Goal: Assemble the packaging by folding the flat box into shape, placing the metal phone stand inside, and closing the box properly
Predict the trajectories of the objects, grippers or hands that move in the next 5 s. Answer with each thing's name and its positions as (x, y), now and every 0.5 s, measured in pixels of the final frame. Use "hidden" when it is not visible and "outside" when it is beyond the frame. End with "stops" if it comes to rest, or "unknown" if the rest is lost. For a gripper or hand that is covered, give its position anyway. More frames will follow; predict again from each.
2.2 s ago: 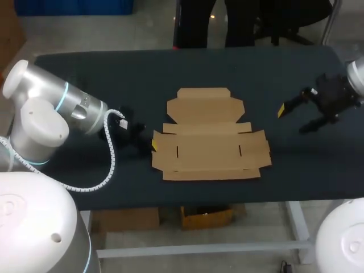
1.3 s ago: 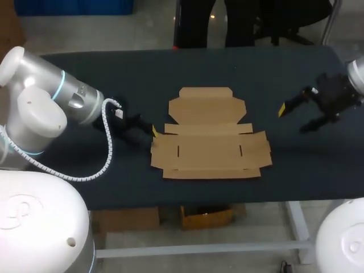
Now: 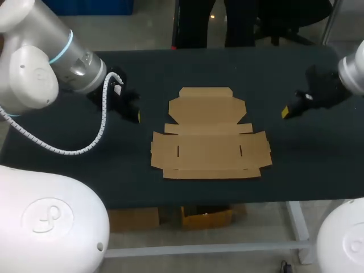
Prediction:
robot's left gripper: (136, 117) (136, 115) (136, 115) (136, 115) (139, 116) (147, 117) (150, 120) (152, 120) (154, 122) stops
robot's right gripper: (288, 115) (288, 116) (288, 116) (288, 116) (287, 114) (282, 119) (276, 122) (274, 121) (274, 122) (269, 123) (269, 124)

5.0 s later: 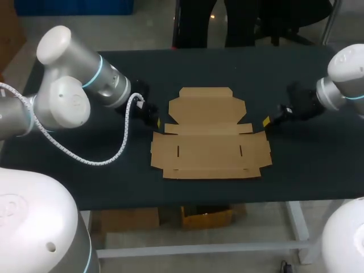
robot's left gripper: (156, 122) (158, 123) (158, 126) (159, 127) (159, 126) (159, 127) (159, 127) (160, 126) (161, 126) stops
robot's right gripper: (269, 124) (267, 123) (264, 123) (262, 123) (260, 126) (257, 128) stops

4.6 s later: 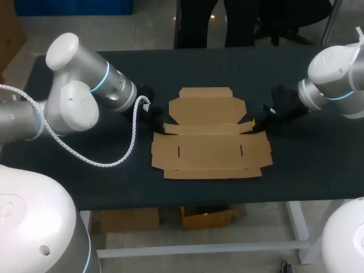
robot's left gripper: (162, 126) (163, 125) (164, 125) (165, 125) (168, 124) (171, 124) (173, 124) (177, 124) (180, 123) (183, 124) (185, 125)
robot's right gripper: (255, 128) (254, 126) (253, 126) (252, 126) (252, 126) (251, 125) (248, 124) (244, 123) (241, 123) (238, 125) (237, 127)

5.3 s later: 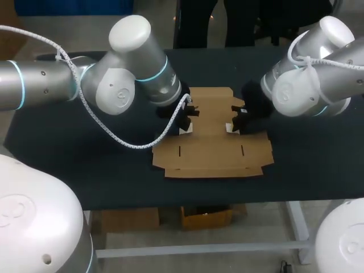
black stick with red tip: (176, 27) (176, 27) (176, 27) (176, 27) (171, 27) hidden (173, 27) (184, 26) (181, 27) (163, 27) (172, 34)
robot's left gripper: (186, 126) (187, 127) (186, 125) (182, 121) (177, 119) (170, 118) (162, 119) (157, 122) (151, 130) (148, 139) (145, 150)
robot's right gripper: (236, 128) (235, 130) (238, 127) (245, 124) (252, 124) (258, 123) (269, 123) (279, 125) (287, 133) (292, 142) (296, 153)

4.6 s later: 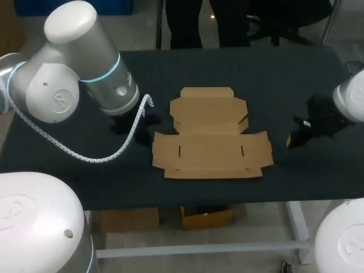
black stick with red tip: (159, 27) (176, 36) (193, 46) (210, 56) (221, 58) (177, 57) (212, 37) (235, 28) (259, 19) (253, 18) (230, 25)
robot's left gripper: (147, 141) (145, 152) (145, 160) (144, 160) (144, 165) (144, 172) (149, 174) (151, 175) (150, 177) stops
robot's right gripper: (293, 144) (296, 155) (298, 161) (299, 161) (295, 164) (291, 166) (285, 168) (284, 171) (282, 172) (276, 173) (272, 174)

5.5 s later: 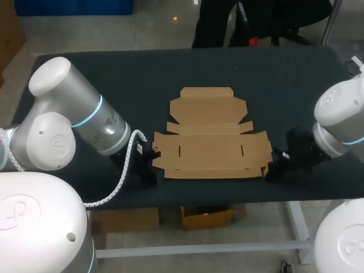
black stick with red tip: (246, 24) (284, 17) (283, 22) (281, 22) (278, 22) (276, 22) hidden hidden hidden (213, 24) (213, 24)
robot's left gripper: (154, 178) (155, 178) (155, 176) (157, 175) (158, 175) (161, 174) (162, 173) (163, 173) (165, 172) (169, 172) (173, 171)
robot's right gripper: (270, 175) (267, 174) (265, 173) (265, 173) (266, 174) (265, 173) (264, 172) (264, 172) (262, 172) (262, 171) (261, 169)

